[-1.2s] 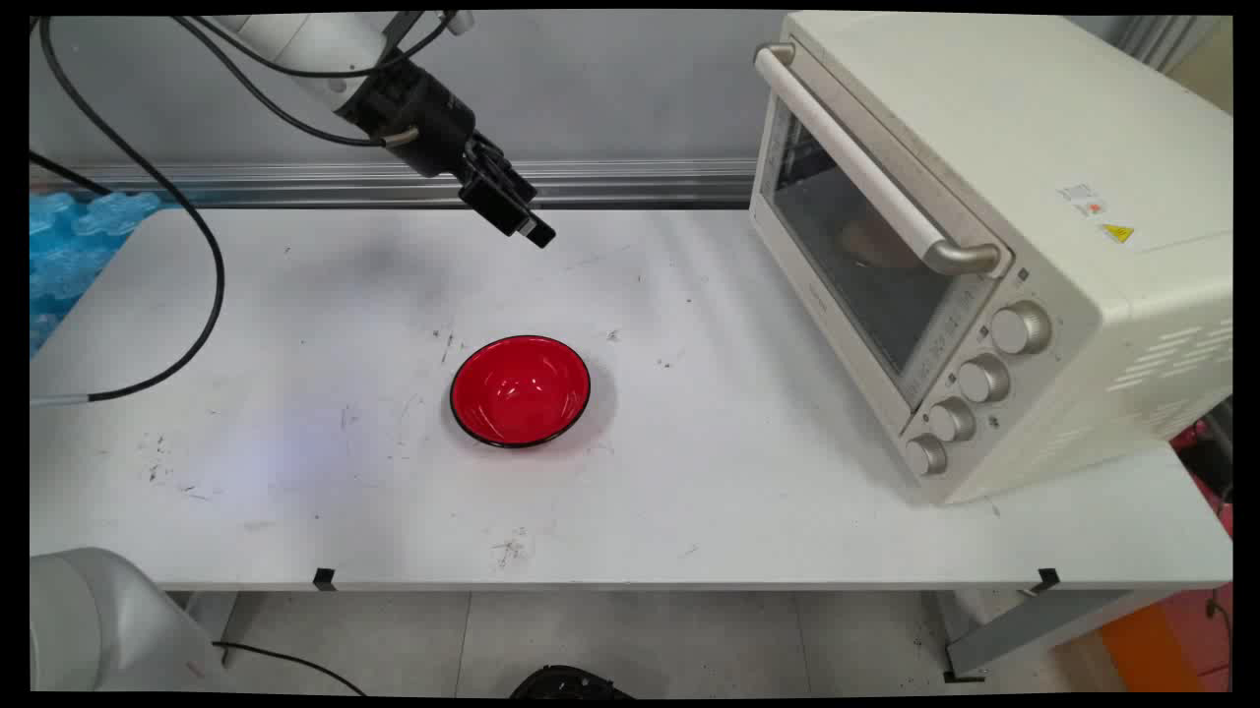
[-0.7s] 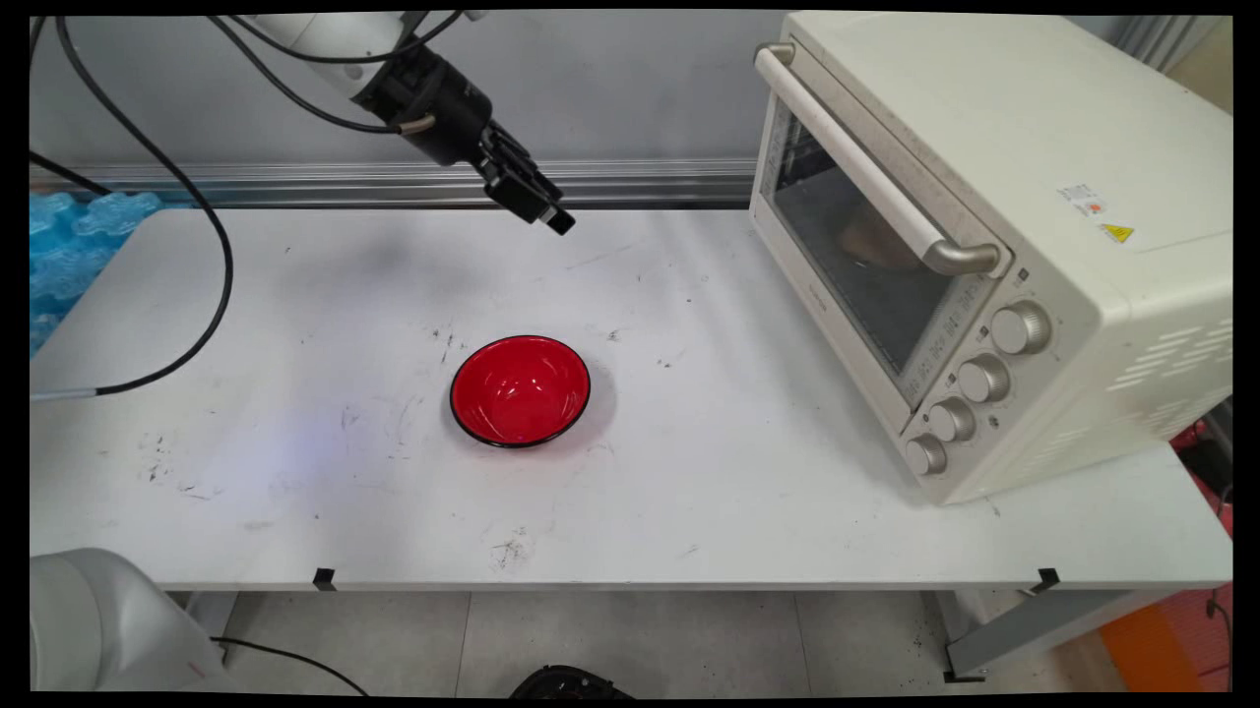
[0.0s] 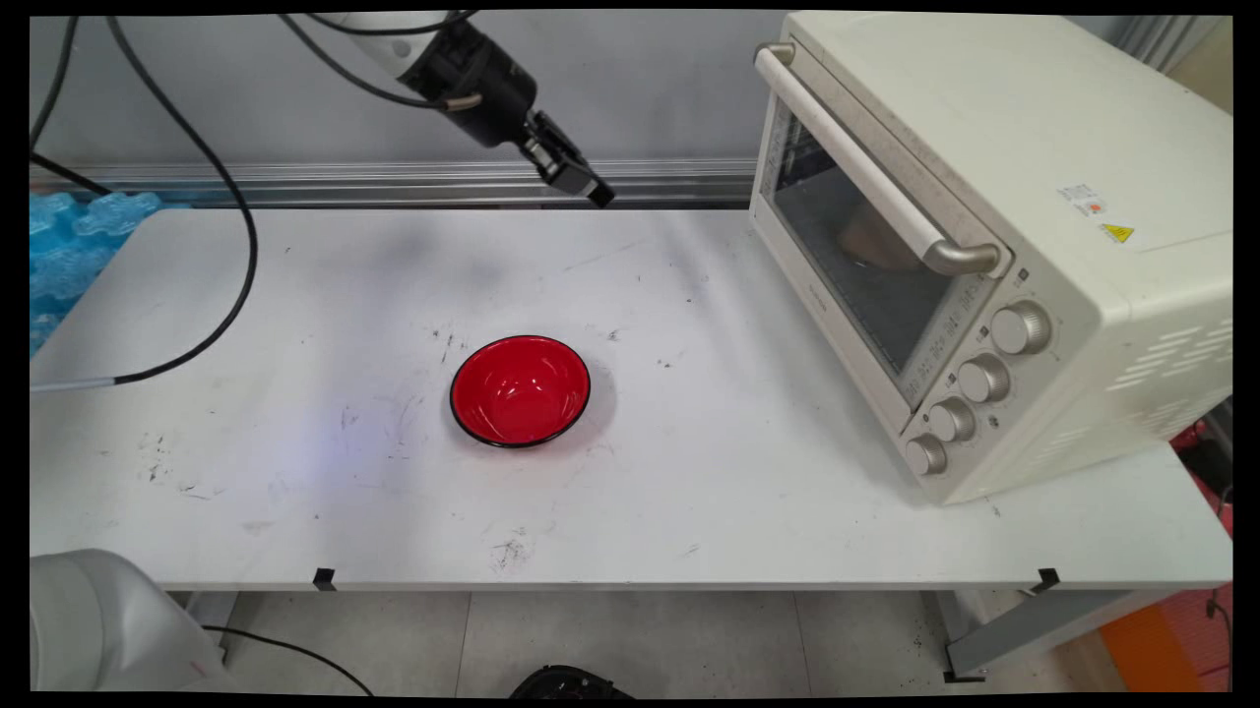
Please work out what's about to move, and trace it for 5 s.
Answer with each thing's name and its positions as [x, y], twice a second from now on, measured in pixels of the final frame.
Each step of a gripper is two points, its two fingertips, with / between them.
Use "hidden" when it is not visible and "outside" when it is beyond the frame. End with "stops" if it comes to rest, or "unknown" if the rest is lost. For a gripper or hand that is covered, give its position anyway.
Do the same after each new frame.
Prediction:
toaster oven door with handle: [862, 228] [862, 228] [862, 228] [862, 228] [862, 228] [862, 228] [861, 229] [859, 230] [856, 231] [849, 234] [835, 238]
black robot gripper: [602, 203]/[608, 195] [660, 175]/[666, 167] [727, 136]/[732, 130] [770, 99]/[776, 91] [802, 75]/[808, 67] [826, 71]/[832, 63] [833, 84]/[839, 76] [828, 98]/[834, 90] [824, 112]/[829, 105] [813, 127]/[818, 119] [791, 145]/[797, 137]

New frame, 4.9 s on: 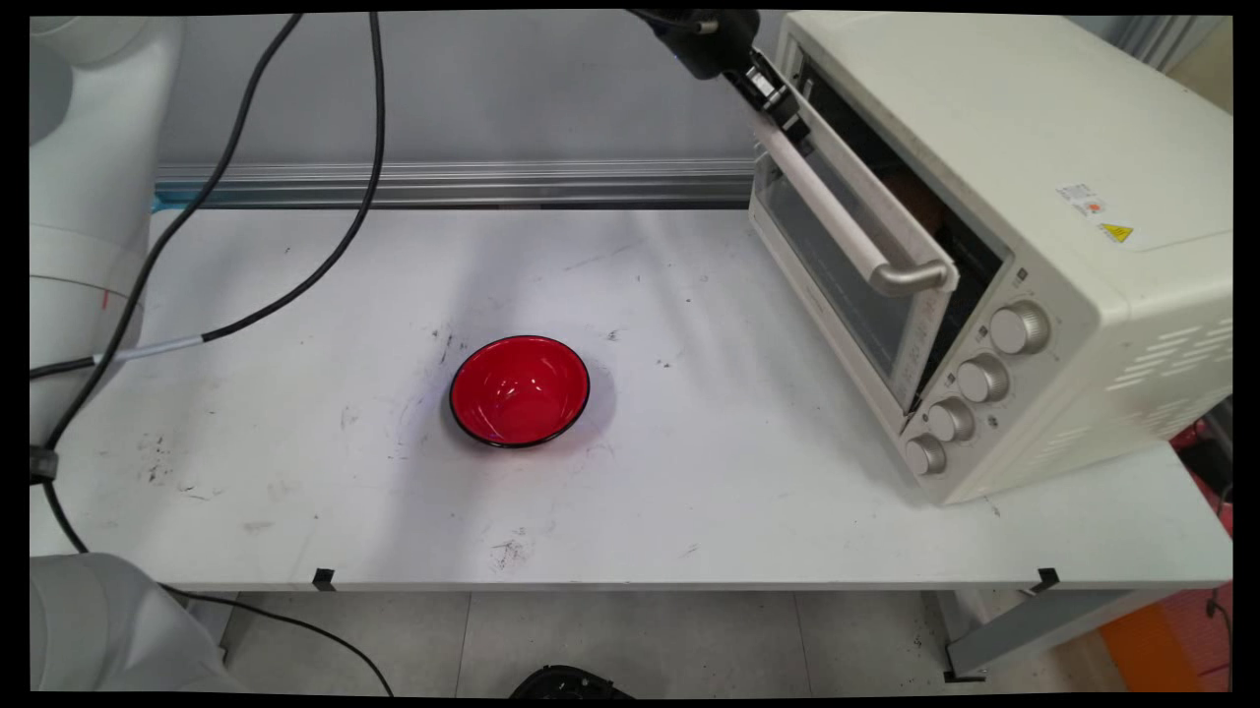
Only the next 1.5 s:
toaster oven door with handle: [841, 236] [819, 244] [795, 257] [778, 265]
black robot gripper: [799, 138]/[805, 130] [767, 165]/[773, 157] [733, 191]/[738, 183] [707, 207]/[713, 199]

